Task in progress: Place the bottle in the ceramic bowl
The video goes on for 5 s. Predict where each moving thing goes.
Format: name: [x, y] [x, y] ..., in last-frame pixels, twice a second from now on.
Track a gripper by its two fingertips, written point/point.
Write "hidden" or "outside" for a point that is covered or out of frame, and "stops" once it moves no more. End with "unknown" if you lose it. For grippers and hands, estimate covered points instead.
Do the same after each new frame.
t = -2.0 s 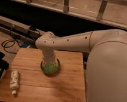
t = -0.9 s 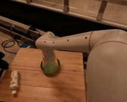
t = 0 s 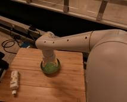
robot's right gripper: [44, 67]/[57, 66] [40, 63]/[52, 61] [25, 62]/[38, 59] [20, 64]/[33, 60] [15, 66]/[29, 60] [1, 73]/[15, 65] [0, 76]/[14, 68] [3, 76]/[16, 68] [9, 78]/[22, 70] [7, 79]/[20, 72] [5, 82]/[17, 75]

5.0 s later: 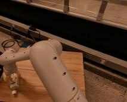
white plastic bottle: [15, 82] [14, 82] [13, 83] [11, 79] [11, 71] [18, 64] [20, 64] [22, 59] [33, 59] [38, 61] [39, 61]
robot's right gripper: [5, 82]/[17, 75] [4, 84]/[17, 77] [8, 83]/[13, 80] [8, 78]/[9, 77] [6, 68]/[7, 68] [17, 60]/[18, 59] [16, 60]/[17, 60] [18, 56]/[19, 56] [30, 55]/[31, 54] [36, 56]/[37, 56] [37, 56]/[38, 56]

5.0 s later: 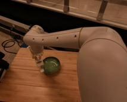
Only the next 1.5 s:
white plastic bottle: [39, 61] [51, 62] [51, 61] [51, 60]
robot's right gripper: [37, 56]/[38, 56] [50, 56]/[51, 56] [52, 57]/[53, 57] [49, 56]/[52, 55]

